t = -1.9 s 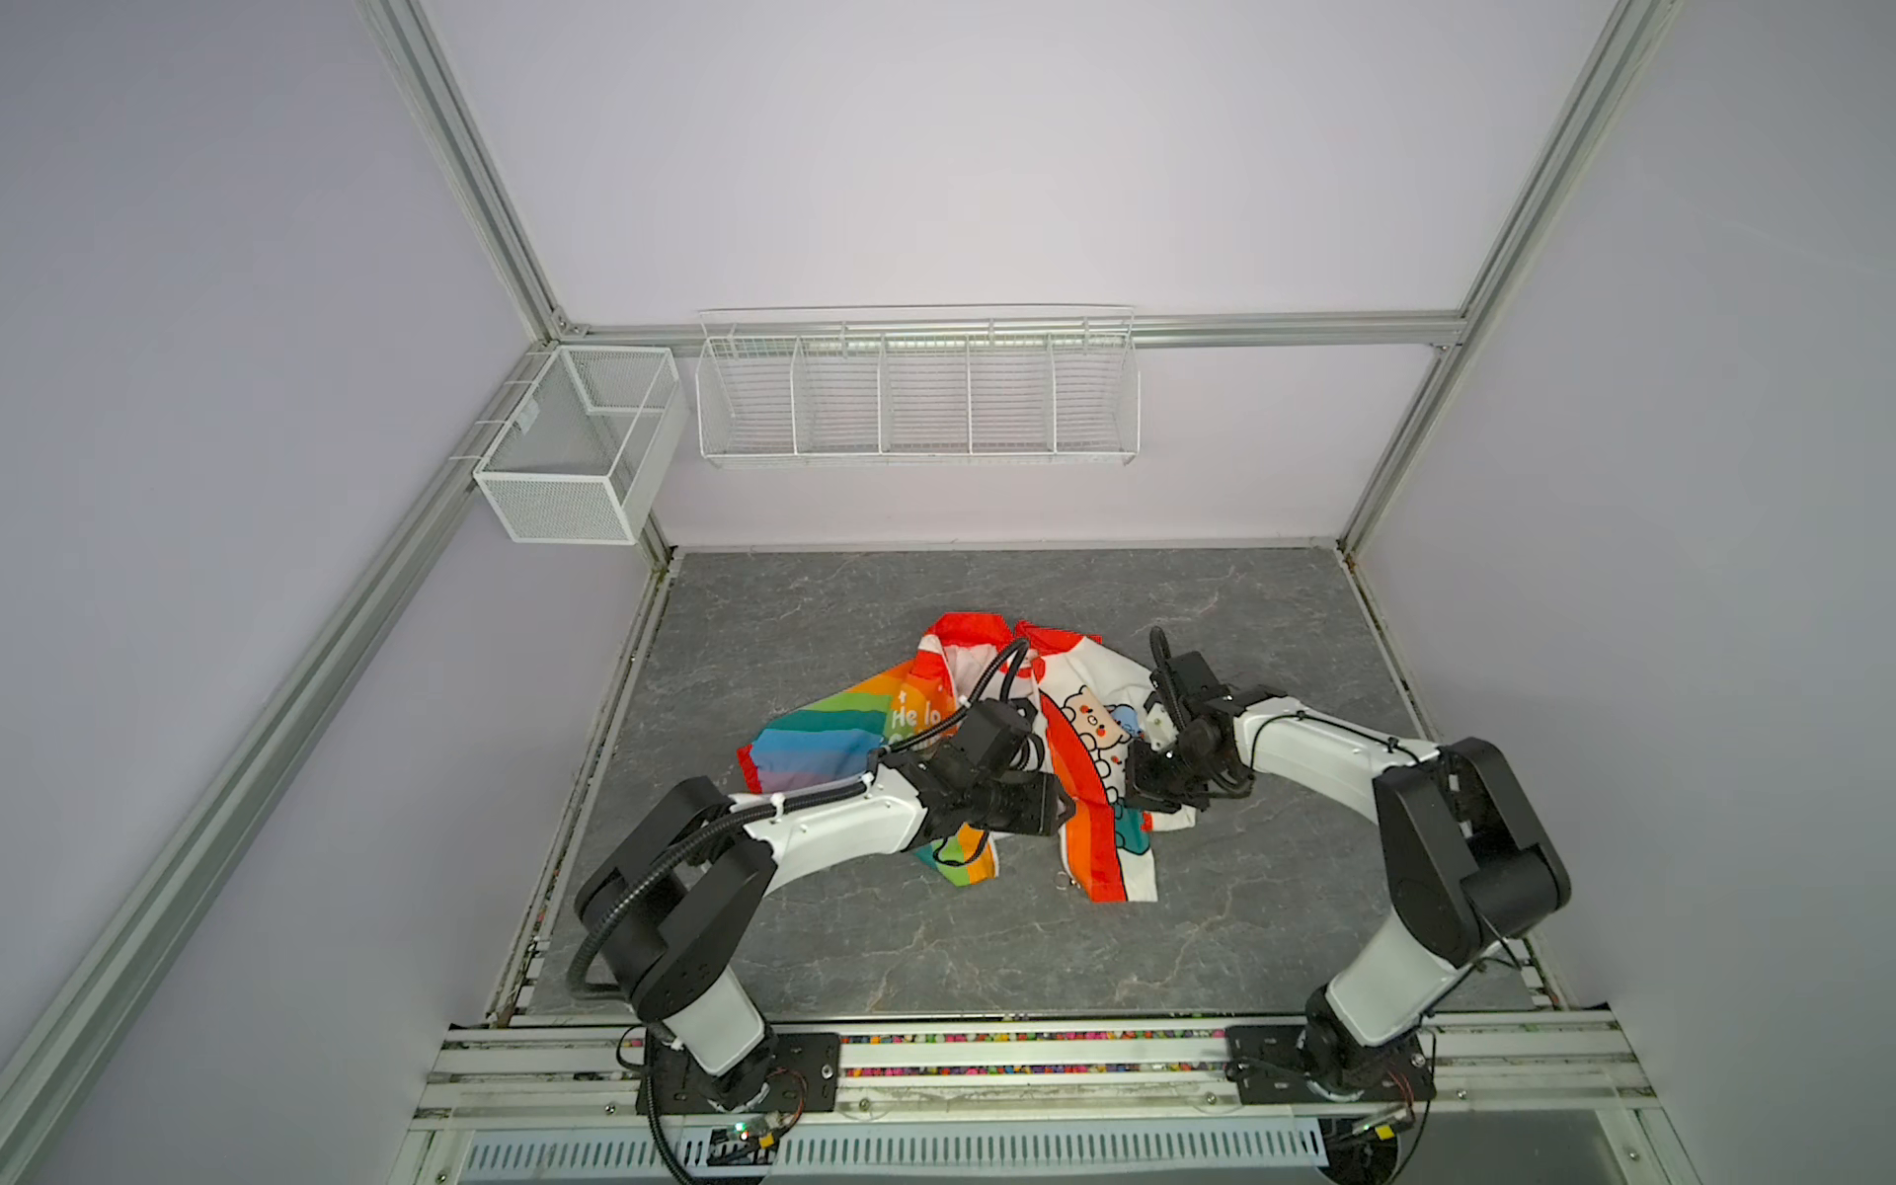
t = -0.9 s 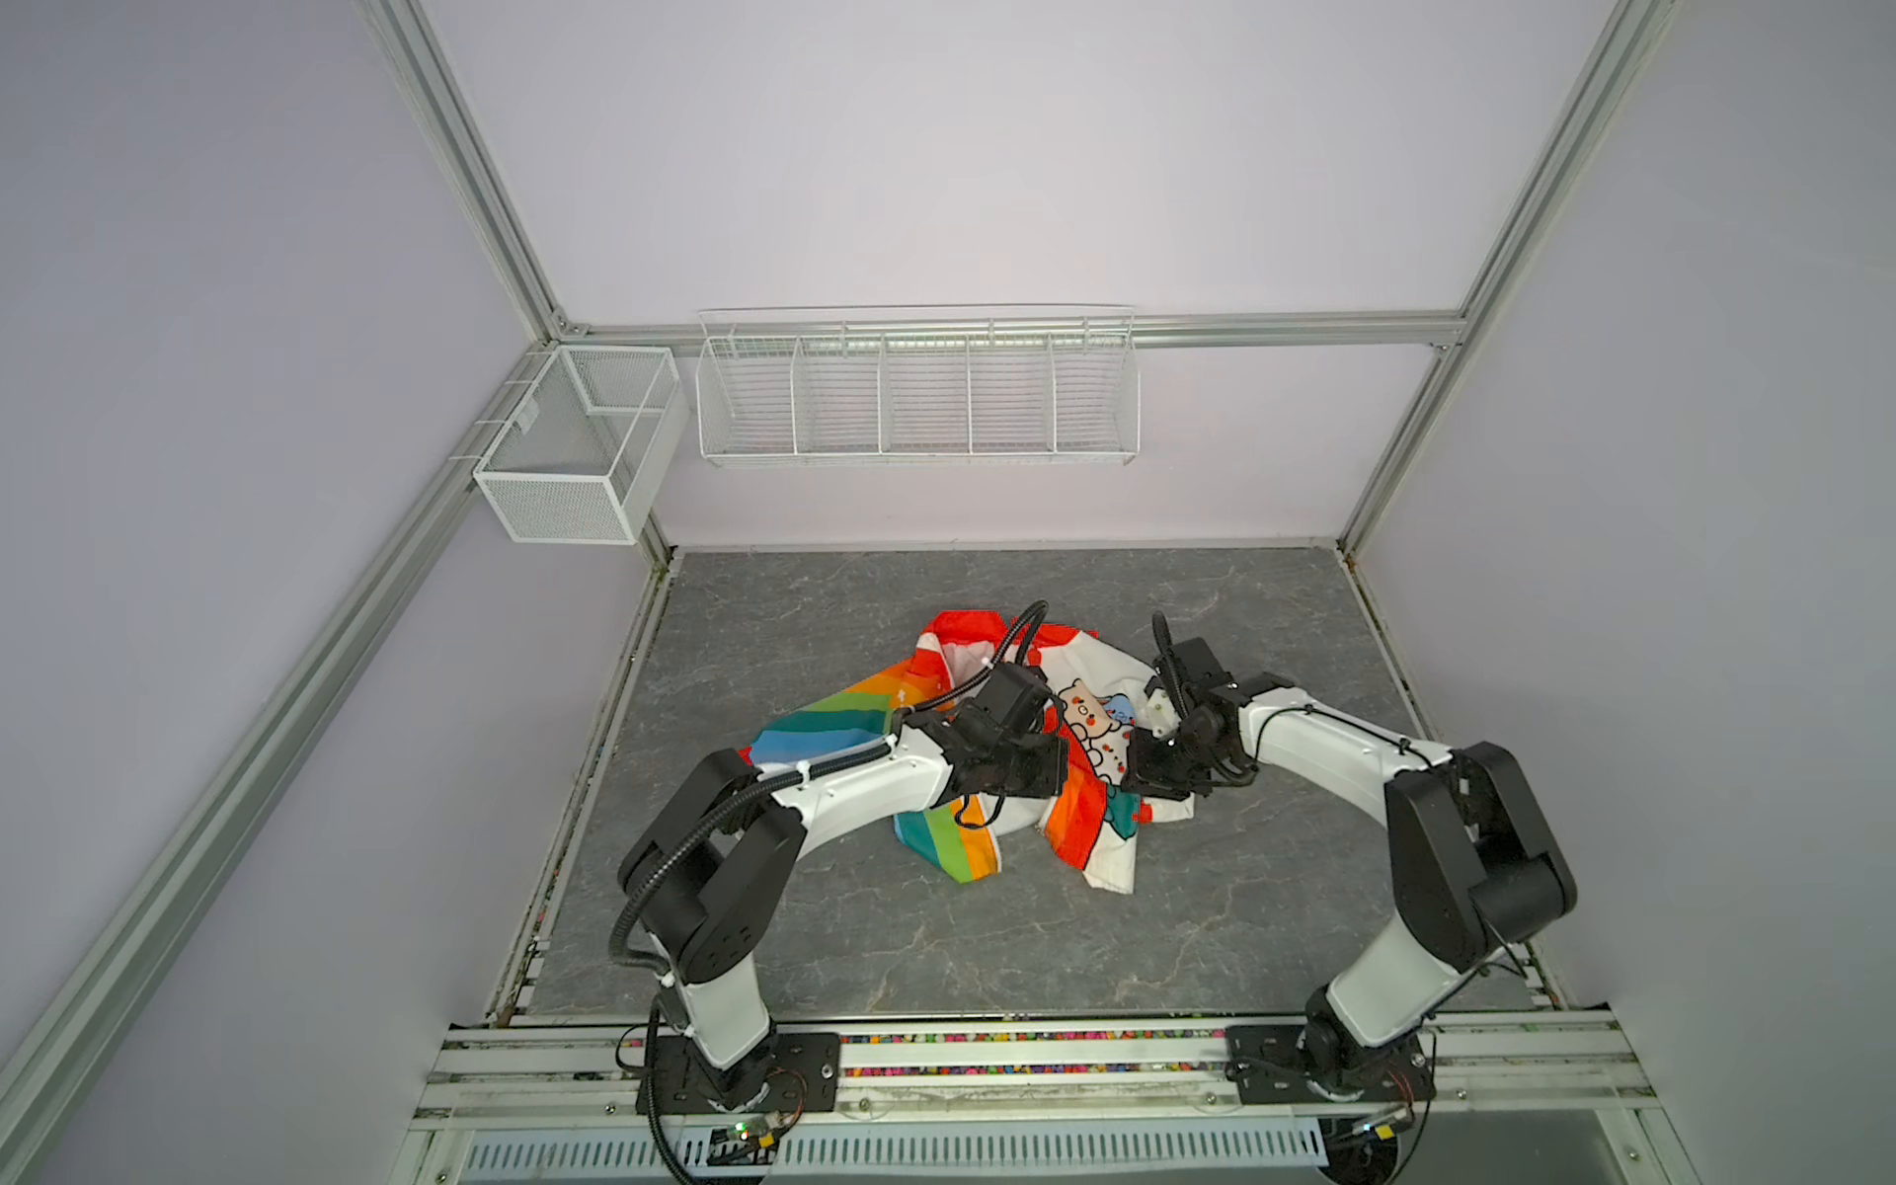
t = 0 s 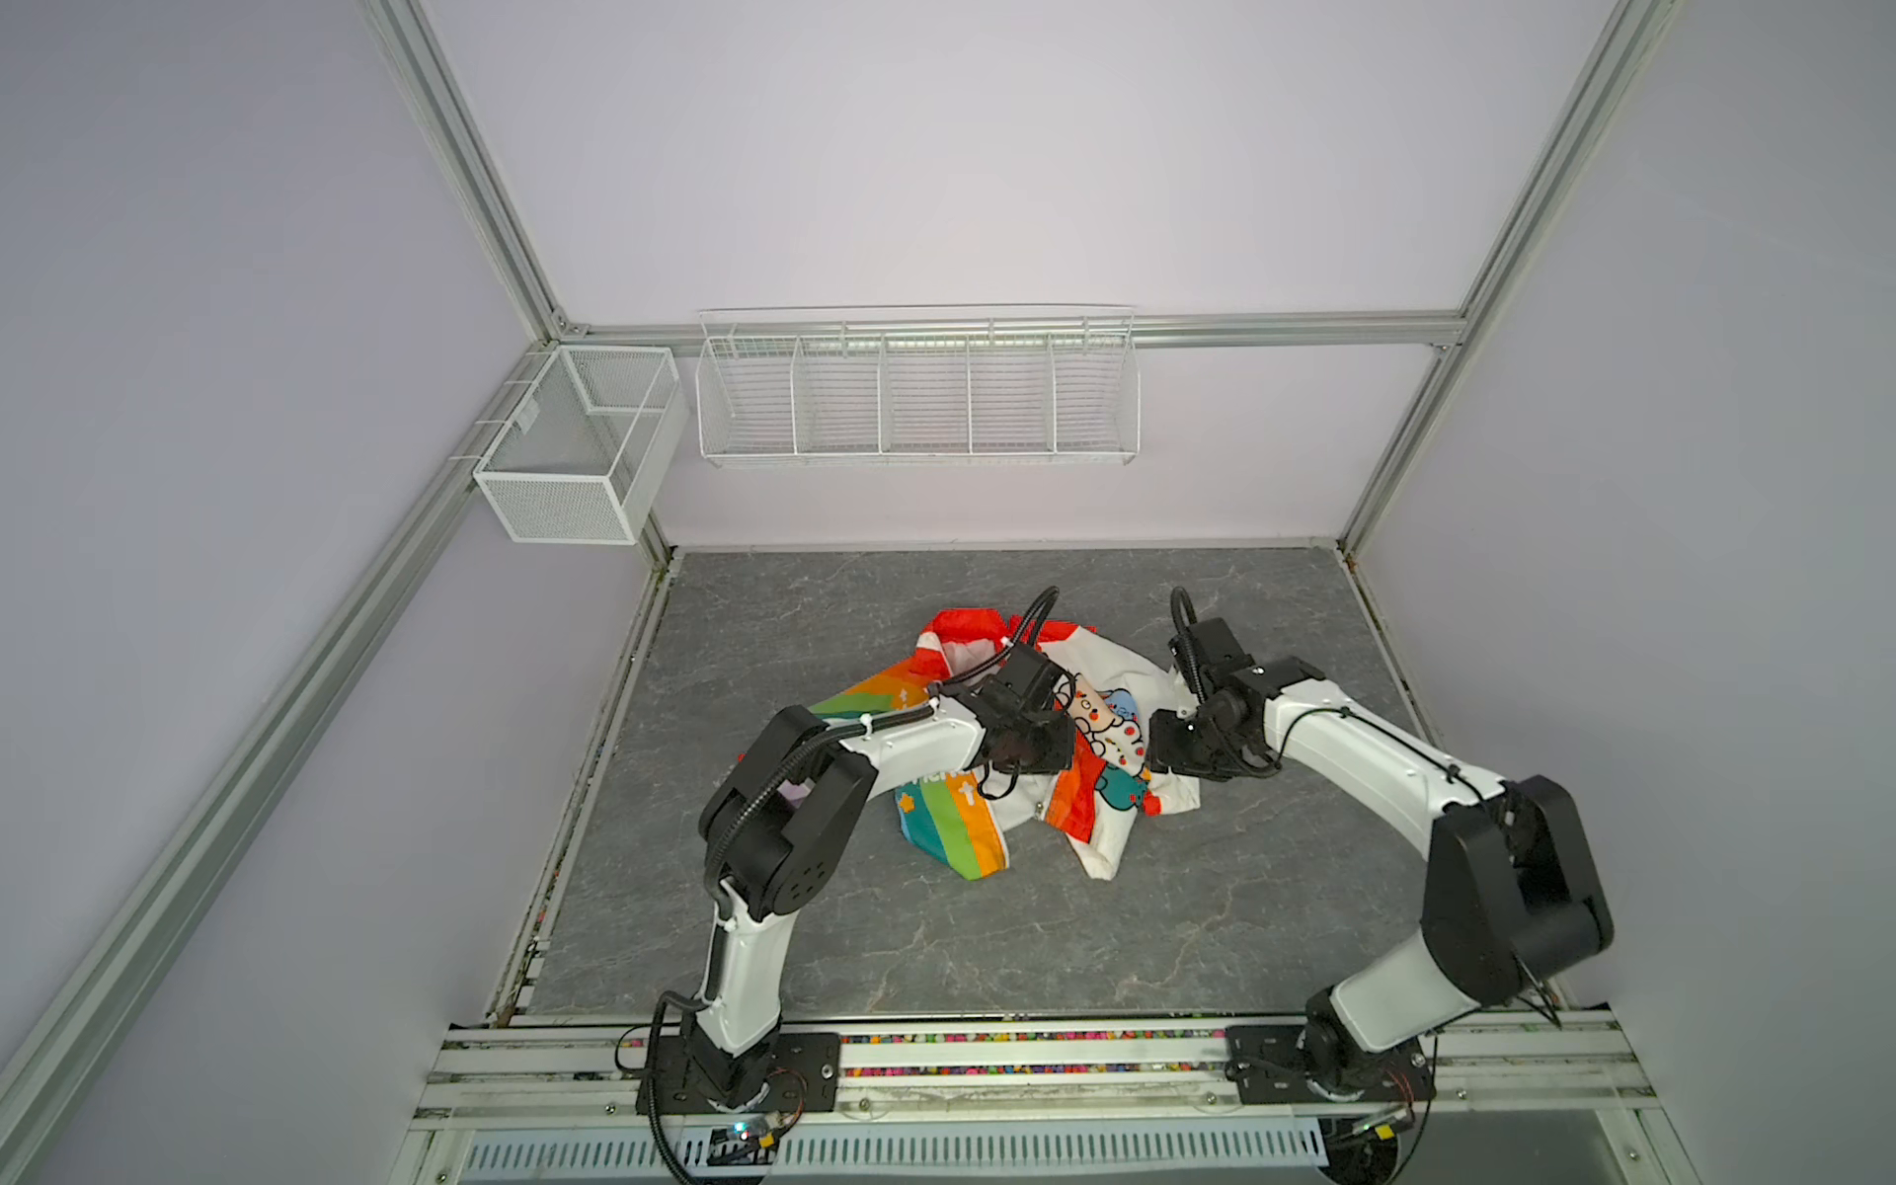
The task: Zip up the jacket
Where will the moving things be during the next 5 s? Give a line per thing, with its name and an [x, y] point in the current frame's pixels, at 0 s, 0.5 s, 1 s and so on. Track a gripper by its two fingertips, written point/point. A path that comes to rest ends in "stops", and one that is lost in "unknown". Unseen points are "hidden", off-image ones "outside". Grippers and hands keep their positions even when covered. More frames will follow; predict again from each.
left gripper: [1070, 758]/[1066, 744] [1070, 758]/[1066, 744] [1070, 758]/[1066, 744] [1046, 770]/[1044, 746] [1001, 791]/[1001, 767] [984, 854]/[983, 832] [968, 855]/[965, 841] [950, 850]/[947, 838] stops
right gripper: [1149, 750]/[1155, 770] [1099, 782]/[1111, 803] [1099, 802]/[1106, 820] [1099, 796]/[1105, 815] [1099, 770]/[1105, 794] [1085, 747]/[1097, 789] [1038, 783]/[1058, 816] [981, 832]/[984, 856] [970, 829]/[973, 851] stops

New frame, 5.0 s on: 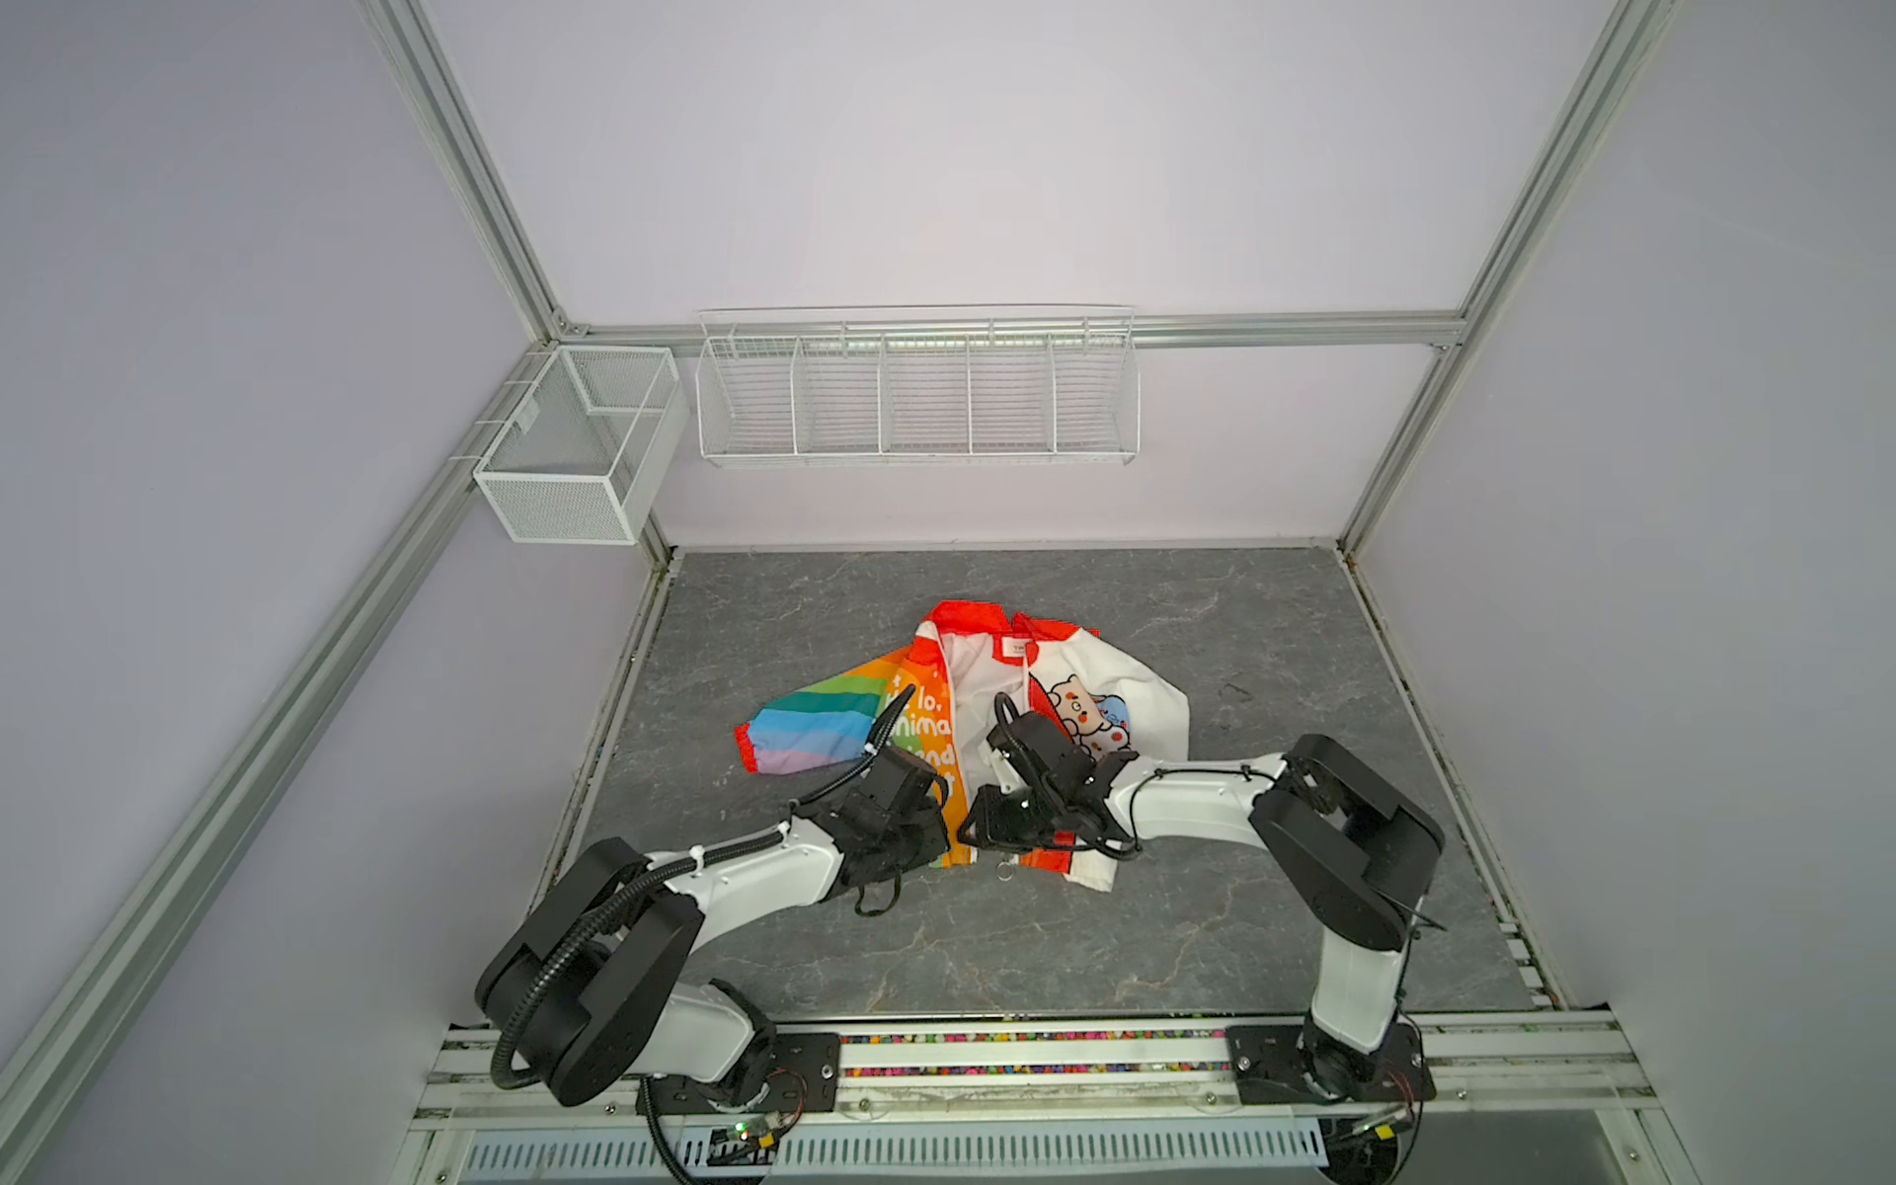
left gripper: [945, 847]/[942, 835] [945, 847]/[942, 835] [945, 847]/[942, 835] [931, 831]/[928, 819] [923, 824]/[920, 813] [921, 827]/[918, 806] [916, 851]/[901, 833] [918, 842]/[898, 827] [922, 829]/[902, 816] [922, 818]/[906, 808] [919, 808]/[909, 801]
right gripper: [957, 832]/[963, 844] [957, 832]/[963, 844] [960, 838]/[966, 850] [953, 831]/[959, 843] [942, 827]/[948, 837] [939, 827]/[945, 835] [929, 822]/[935, 830] [913, 809]/[919, 818] [910, 796]/[915, 805] [913, 801]/[919, 810] [920, 817]/[926, 826]

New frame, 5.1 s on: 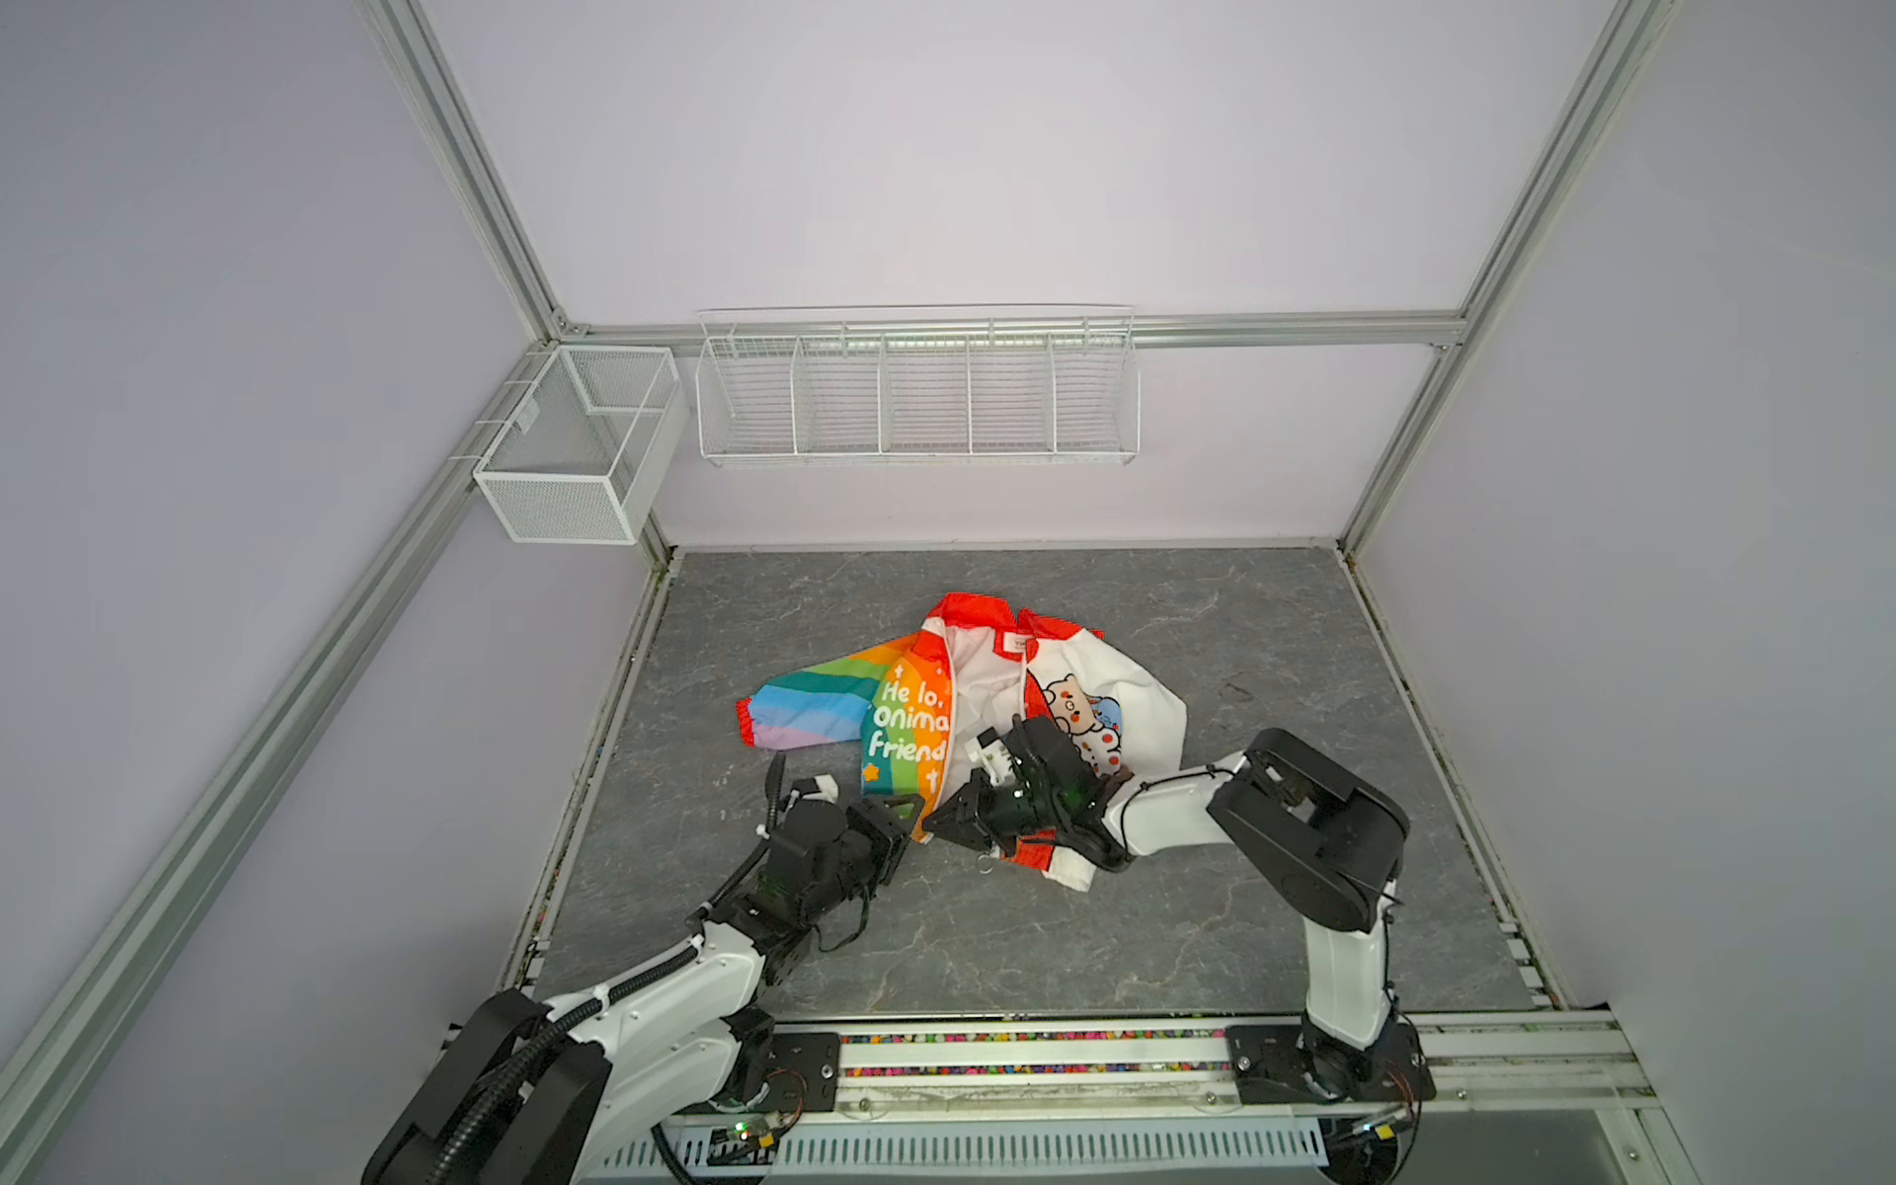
left gripper: [918, 806]/[910, 800] [920, 822]/[911, 815] [923, 825]/[914, 819] [927, 821]/[918, 815] [930, 818]/[921, 812] [934, 818]/[925, 812] [939, 818]/[930, 812] [946, 821]/[937, 815] [958, 827]/[949, 821] stops
right gripper: [921, 821]/[927, 829] [923, 810]/[935, 827] [926, 802]/[942, 824] [928, 799]/[942, 819] [930, 797]/[942, 815] [932, 798]/[939, 809] [936, 798]/[942, 807] [942, 800]/[948, 809] [946, 800]/[952, 809] [950, 799]/[962, 814] [973, 795]/[990, 817]

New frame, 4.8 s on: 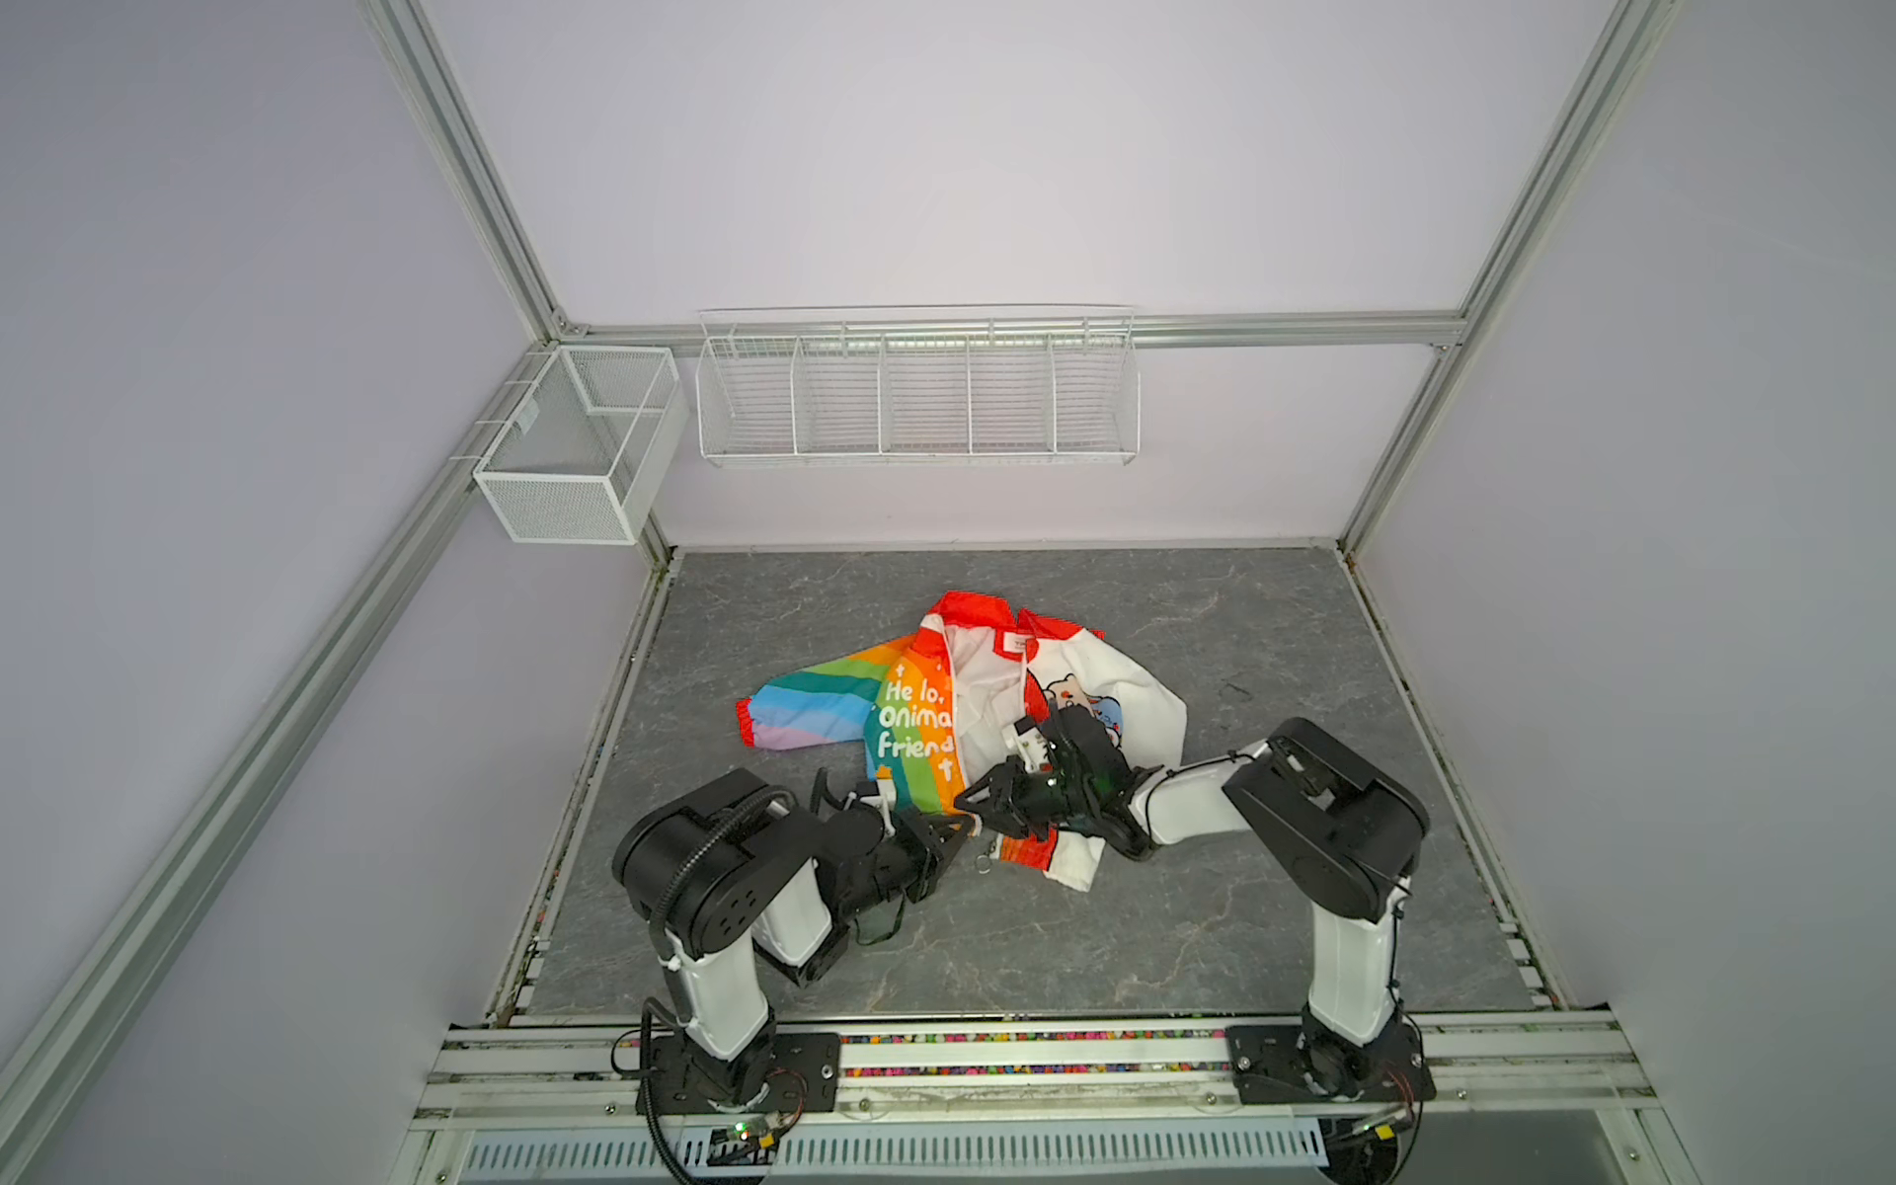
right gripper: [954, 797]/[975, 821] [1001, 791]/[1013, 812] [1037, 812]/[1043, 835] [1035, 810]/[1047, 840] [1029, 819]/[1044, 851] [1002, 841]/[1021, 870] [981, 864]/[1003, 887] [982, 860]/[998, 877] [989, 845]/[998, 856] [993, 834]/[999, 843] [998, 830]/[1004, 839]

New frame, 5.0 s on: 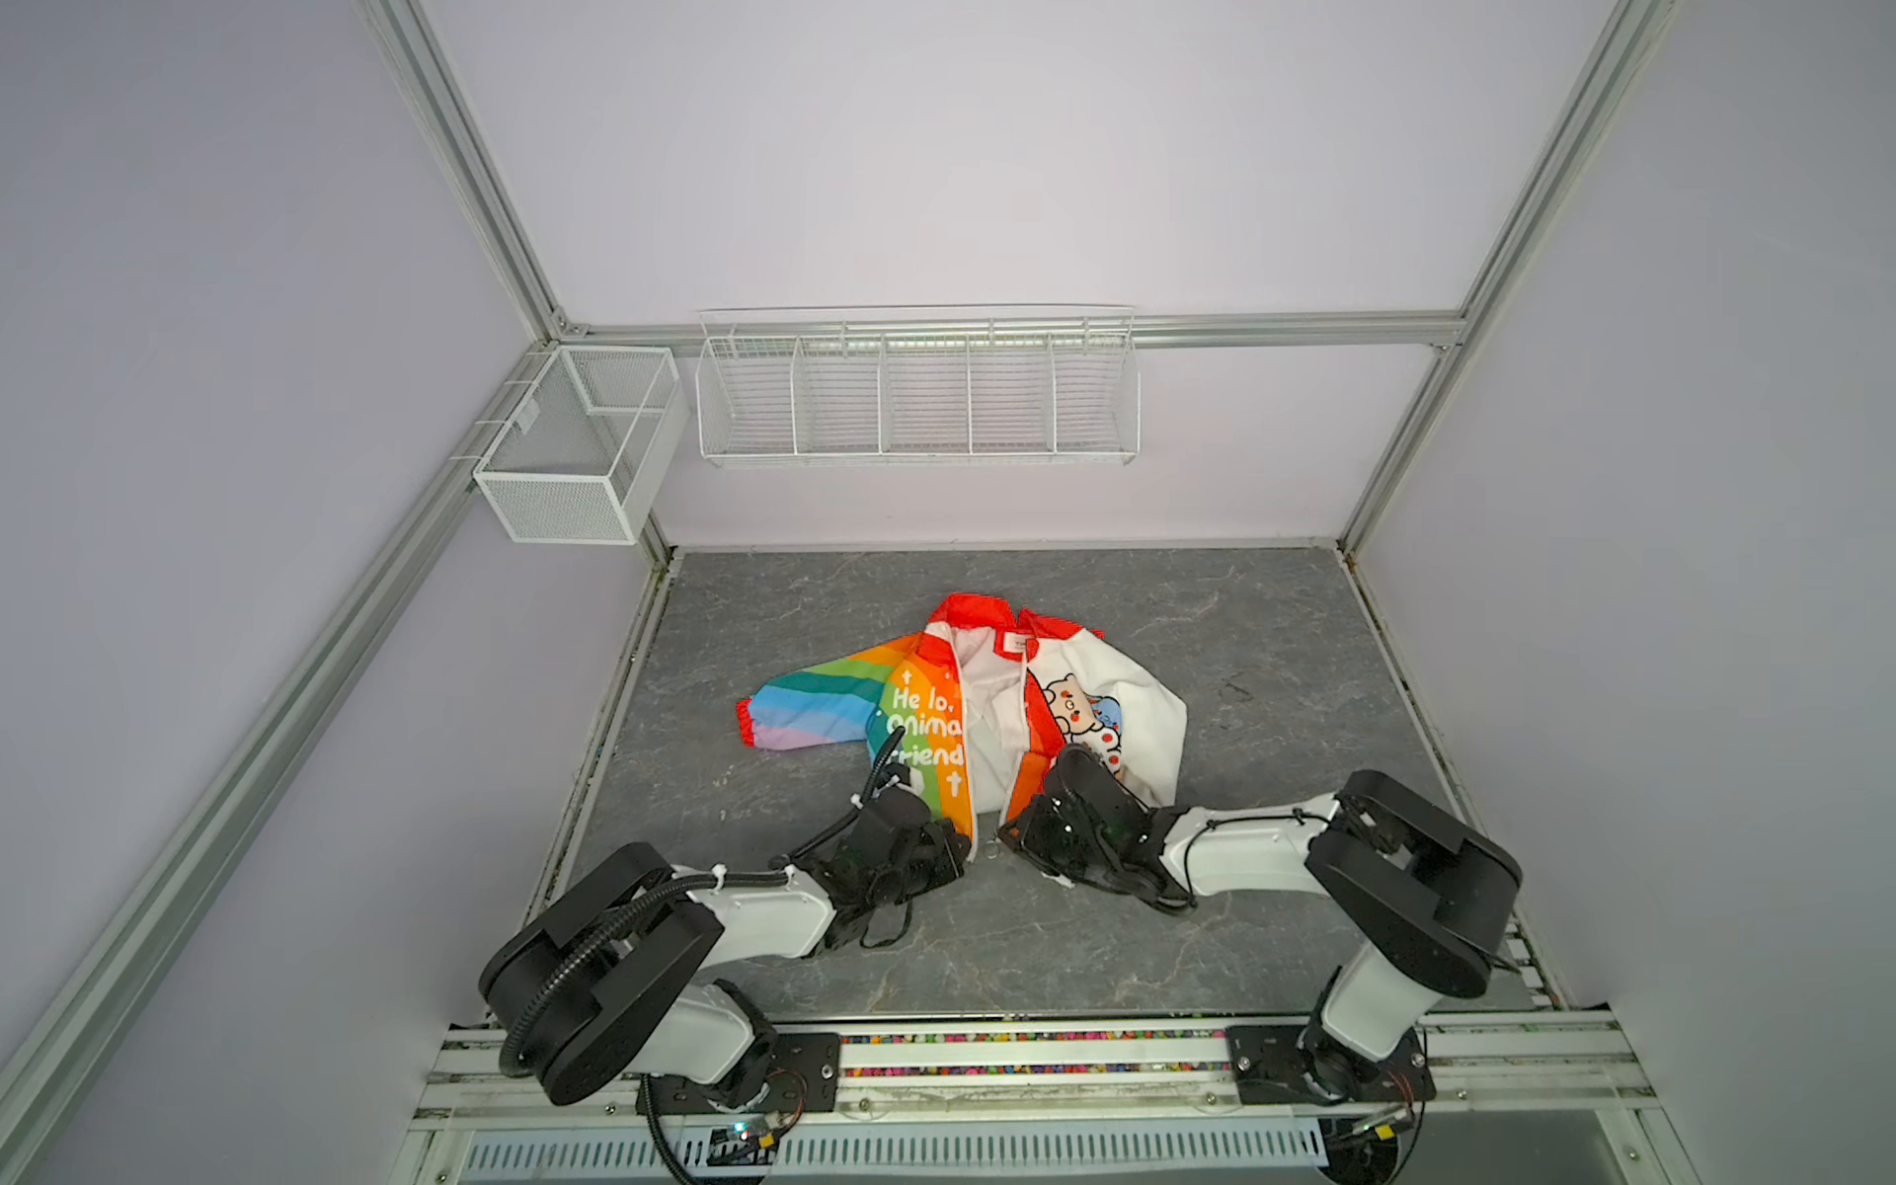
left gripper: [972, 844]/[963, 835] [969, 831]/[960, 825] [964, 819]/[955, 813] [955, 802]/[946, 796] [954, 787]/[945, 784] [959, 780]/[950, 777] [960, 779]/[951, 776] [960, 789]/[936, 771] [972, 791]/[944, 768] [981, 785]/[966, 776] [988, 782]/[976, 776]
right gripper: [998, 829]/[1004, 838] [996, 829]/[1002, 838] [998, 835]/[1006, 846] [991, 810]/[1015, 837] [974, 783]/[993, 810] [964, 774]/[979, 796] [958, 773]/[967, 784] [957, 771]/[963, 780] [975, 770]/[981, 779] stops

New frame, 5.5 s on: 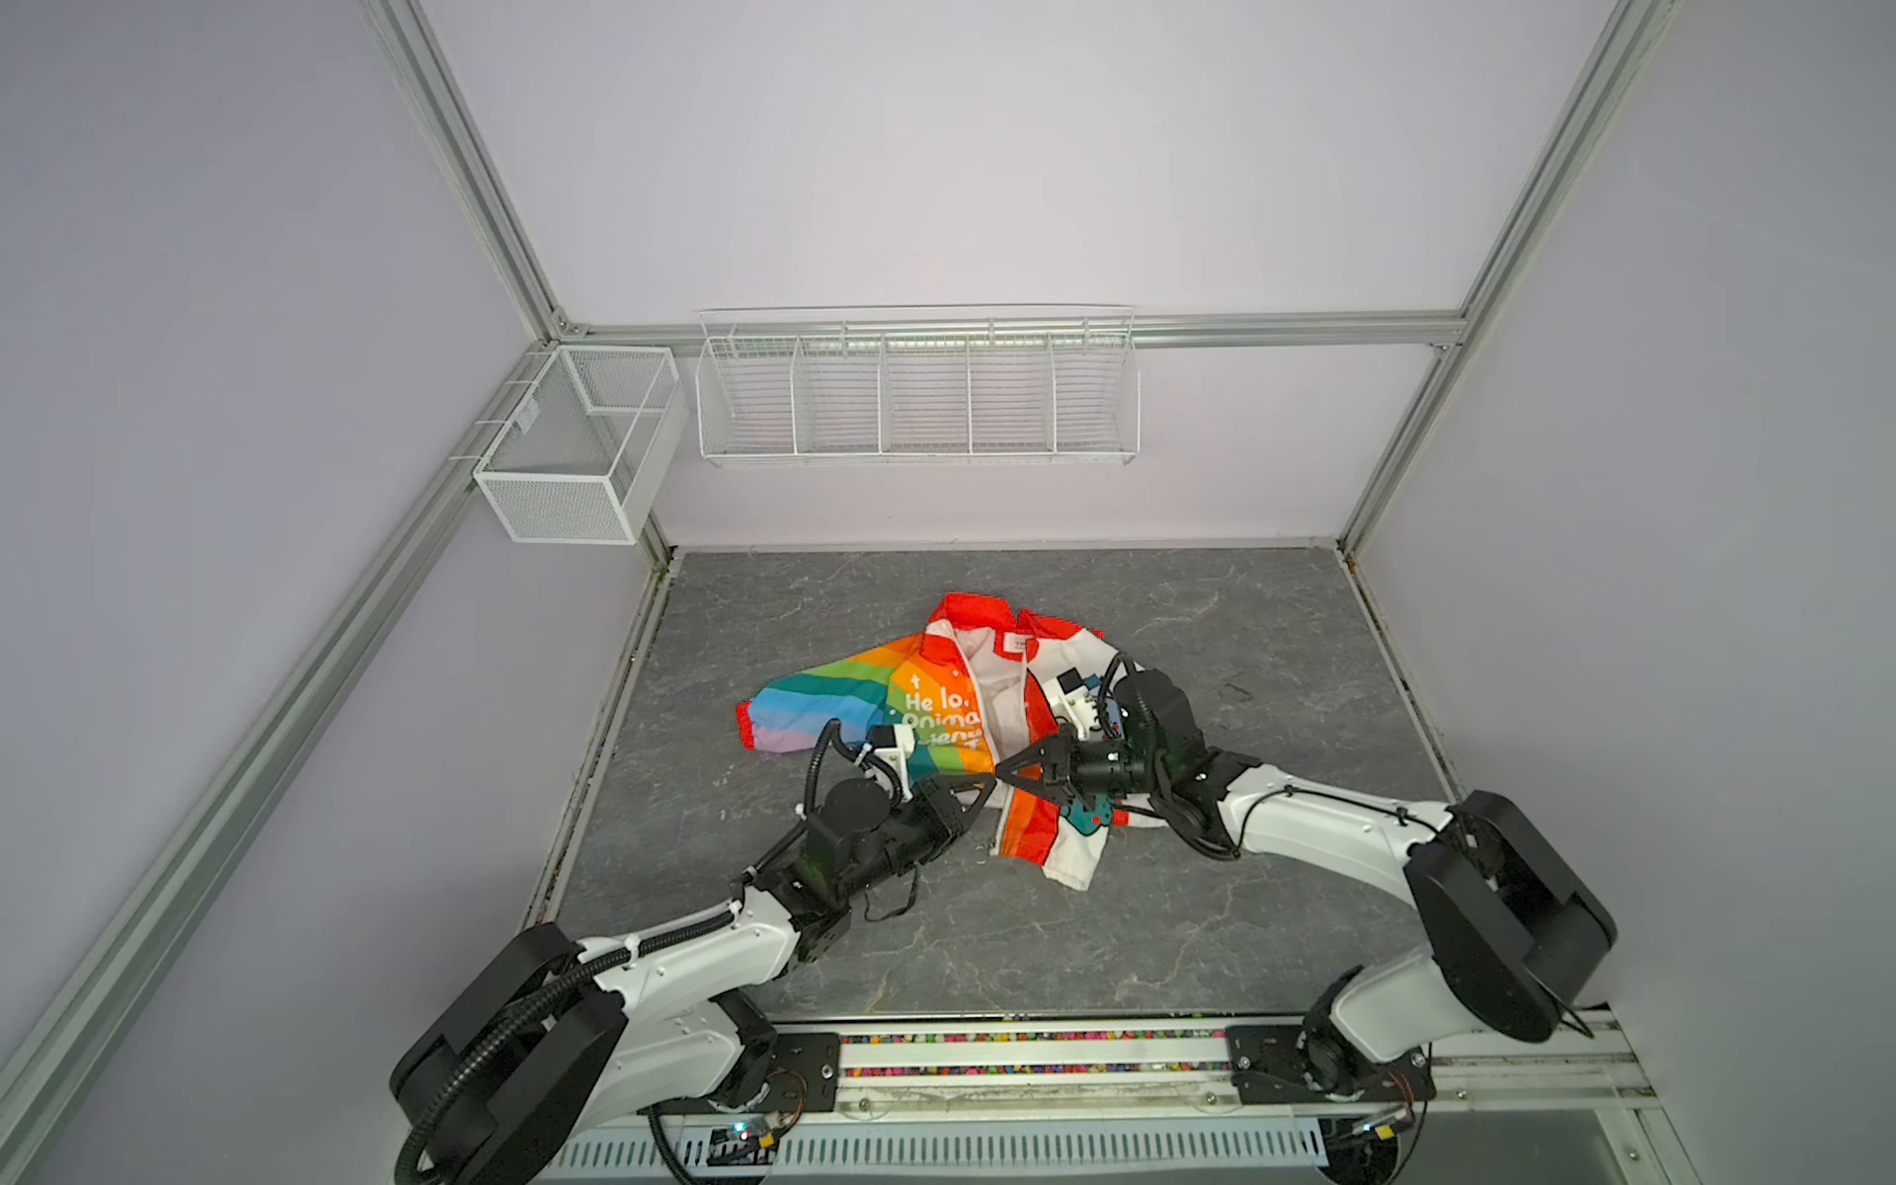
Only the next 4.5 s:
left gripper: [995, 779]/[986, 776] [995, 779]/[986, 776] [998, 779]/[989, 776] [994, 779]/[985, 776] [982, 794]/[973, 791] [973, 821]/[964, 815] stops
right gripper: [995, 767]/[1001, 776] [995, 770]/[1001, 779] [998, 770]/[1006, 781] [1022, 781]/[1038, 804] [1018, 844]/[1040, 866] [997, 856]/[1017, 874] [993, 837]/[1002, 849] [992, 830]/[999, 839] stops

